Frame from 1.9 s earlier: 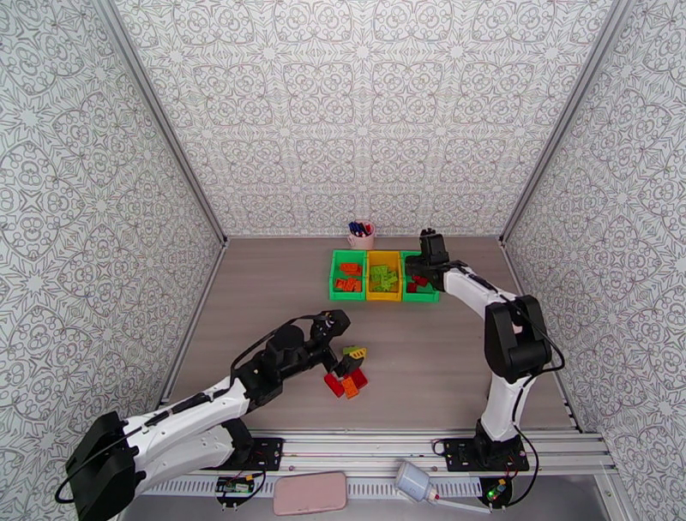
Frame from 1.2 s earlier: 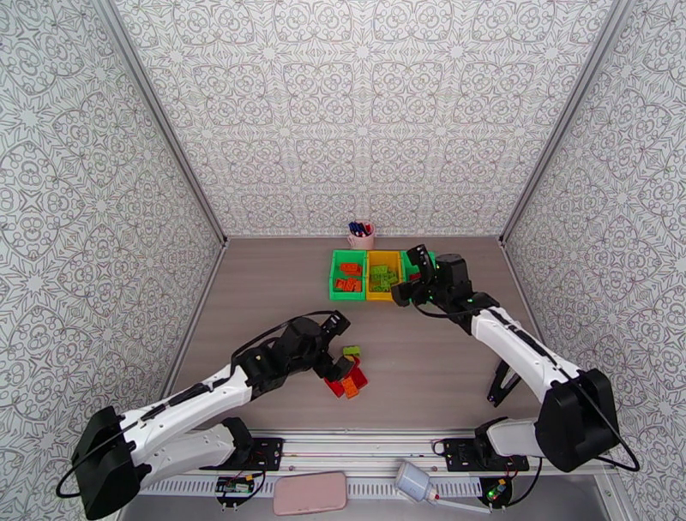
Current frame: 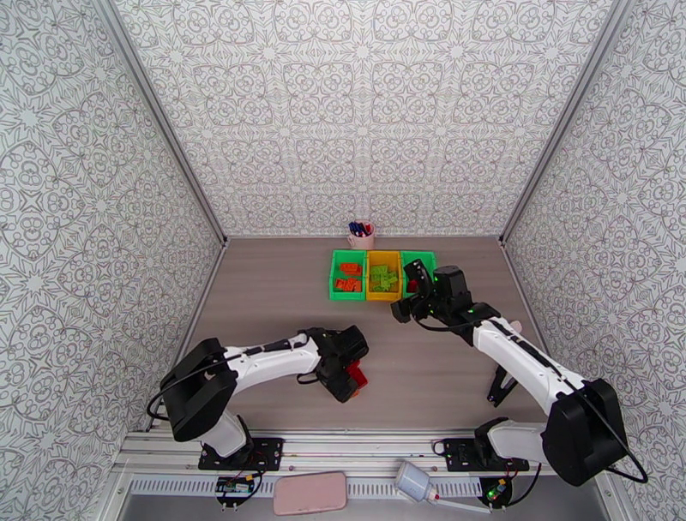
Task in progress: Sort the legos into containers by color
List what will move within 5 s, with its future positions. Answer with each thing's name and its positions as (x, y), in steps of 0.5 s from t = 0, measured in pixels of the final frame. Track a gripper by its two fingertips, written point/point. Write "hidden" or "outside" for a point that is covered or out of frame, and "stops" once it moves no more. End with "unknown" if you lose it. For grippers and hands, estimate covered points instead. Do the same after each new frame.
red lego brick: hidden hidden hidden hidden hidden hidden (372, 312) (398, 277) (415, 269) (422, 284) (422, 284)
left gripper: (328, 374)/(350, 392) (329, 376)/(347, 390) (329, 376)/(347, 389) (329, 376)/(347, 390) (330, 378)/(344, 391) (335, 372)/(347, 383) (361, 319)/(374, 330) (393, 272)/(408, 283) (406, 254)/(424, 267) (394, 247)/(424, 267) (359, 258)/(394, 283)
right gripper: (392, 307)/(422, 285) (393, 308)/(423, 286) (393, 308)/(423, 286) (393, 308)/(423, 286) (393, 308)/(423, 286) (394, 308)/(424, 286) (404, 308)/(440, 290) (416, 308)/(457, 295) (419, 310)/(461, 298) (418, 313)/(459, 301) (403, 321)/(438, 303)

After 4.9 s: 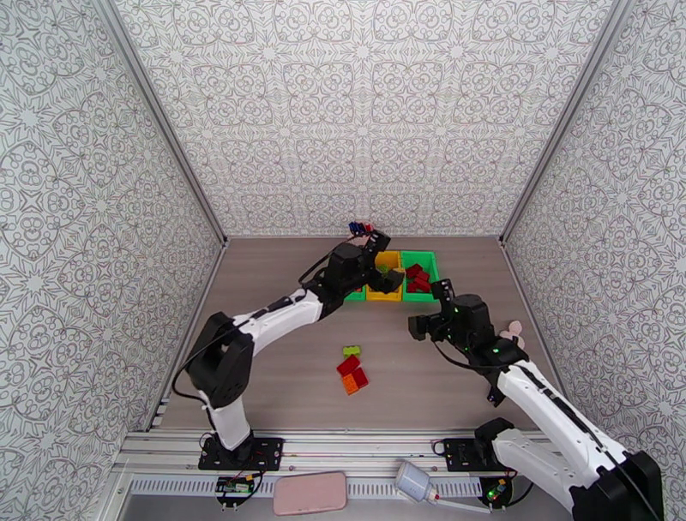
lime green lego brick: (352, 351) (352, 351) hidden hidden hidden hidden hidden hidden hidden (379, 269) (379, 269)
left gripper: (369, 247)/(404, 271) (318, 306)/(355, 329) (304, 332)/(339, 359) (295, 348)/(329, 377) (296, 348)/(329, 377) (304, 341)/(337, 370) (316, 329)/(349, 357) (317, 330)/(350, 358) (315, 334)/(349, 362) (310, 339)/(344, 368) (293, 348)/(329, 377)
right gripper: (409, 319)/(447, 302) (375, 327)/(403, 308) (352, 344)/(375, 330) (340, 356)/(357, 345) (344, 356)/(356, 347) (349, 334)/(360, 325) (364, 291)/(375, 282) (371, 285)/(386, 272) (374, 289)/(395, 272) (371, 304)/(395, 284) (342, 357)/(363, 337)

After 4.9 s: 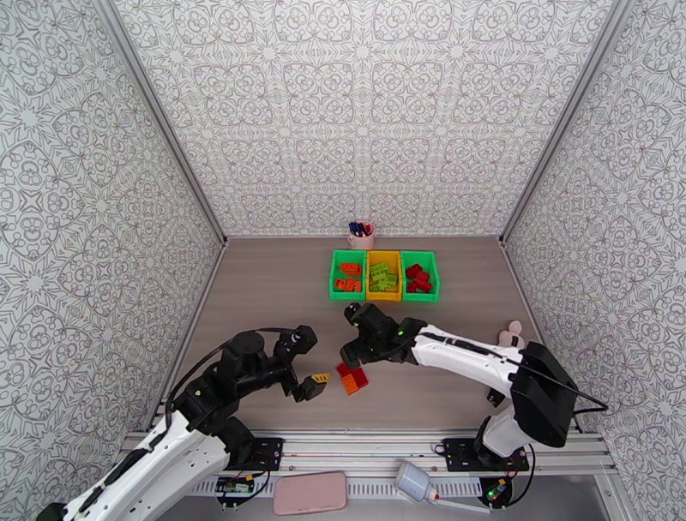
red lego brick: (347, 367) hidden hidden hidden hidden hidden (417, 275) stops
left gripper: (294, 347)/(329, 376) (291, 351)/(326, 381) (288, 354)/(324, 384) (290, 349)/(326, 379) (318, 342)/(351, 371) (328, 339)/(359, 368) (334, 338)/(364, 366) (345, 352)/(373, 375) (353, 363)/(377, 382) (356, 370)/(370, 382) (356, 368)/(368, 379)
right gripper: (342, 356)/(363, 336) (339, 366)/(358, 349) (338, 372)/(355, 359) (339, 363)/(355, 349) (383, 306)/(399, 293) (397, 280)/(416, 270) (405, 263)/(427, 254) (412, 278)/(437, 265) (417, 288)/(444, 272) stops

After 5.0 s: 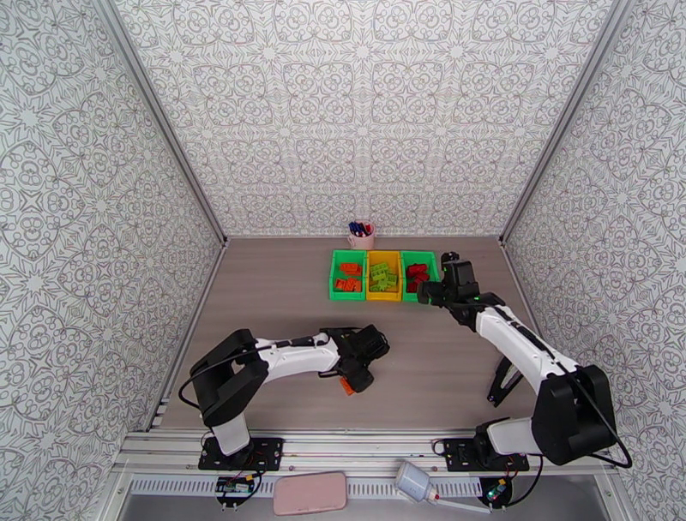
red lego brick: hidden hidden (392, 291) (416, 266) (418, 274) (419, 280) (419, 280) (419, 280) (419, 280) (419, 280) hidden
orange lego brick: (348, 384) (349, 384) (349, 384) (349, 384) (349, 384) (349, 384) hidden hidden hidden hidden (346, 269)
left gripper: (355, 371)/(367, 382) (369, 327)/(382, 338) (387, 286)/(400, 296) (408, 259)/(424, 270) (395, 256)/(421, 272) (375, 255)/(411, 278) (324, 272)/(362, 287) (281, 287)/(322, 295) (279, 291)/(321, 300) (282, 297)/(323, 308) (301, 310)/(340, 326)
right gripper: (418, 291)/(445, 274) (424, 295)/(456, 282) (429, 299)/(466, 288) (431, 303)/(470, 292) (429, 305)/(467, 293) (421, 310)/(457, 296) (379, 349)/(405, 331) (343, 382)/(360, 362) (346, 372)/(359, 358) (347, 350)/(358, 341) (345, 285)/(356, 276)

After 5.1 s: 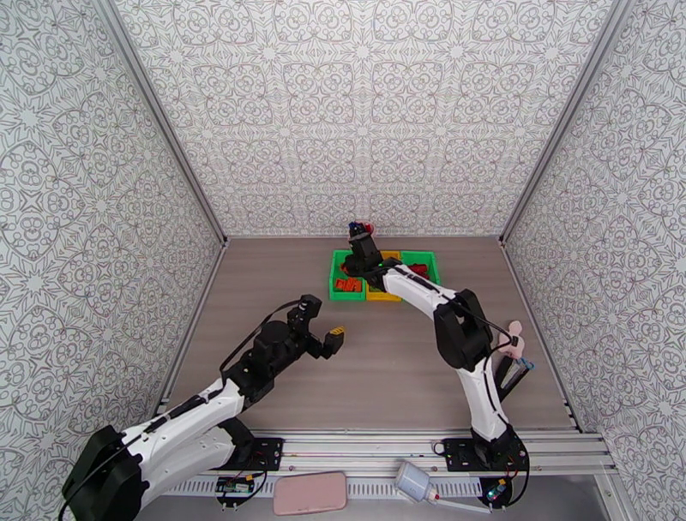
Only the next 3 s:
left gripper: (305, 312)/(343, 329) (273, 295)/(315, 308) (245, 303)/(288, 308) (235, 310)/(278, 310) (232, 301)/(275, 299) stops
right gripper: (345, 272)/(356, 263) (340, 267)/(362, 253) (406, 280)/(442, 270) (438, 298)/(481, 297) stops

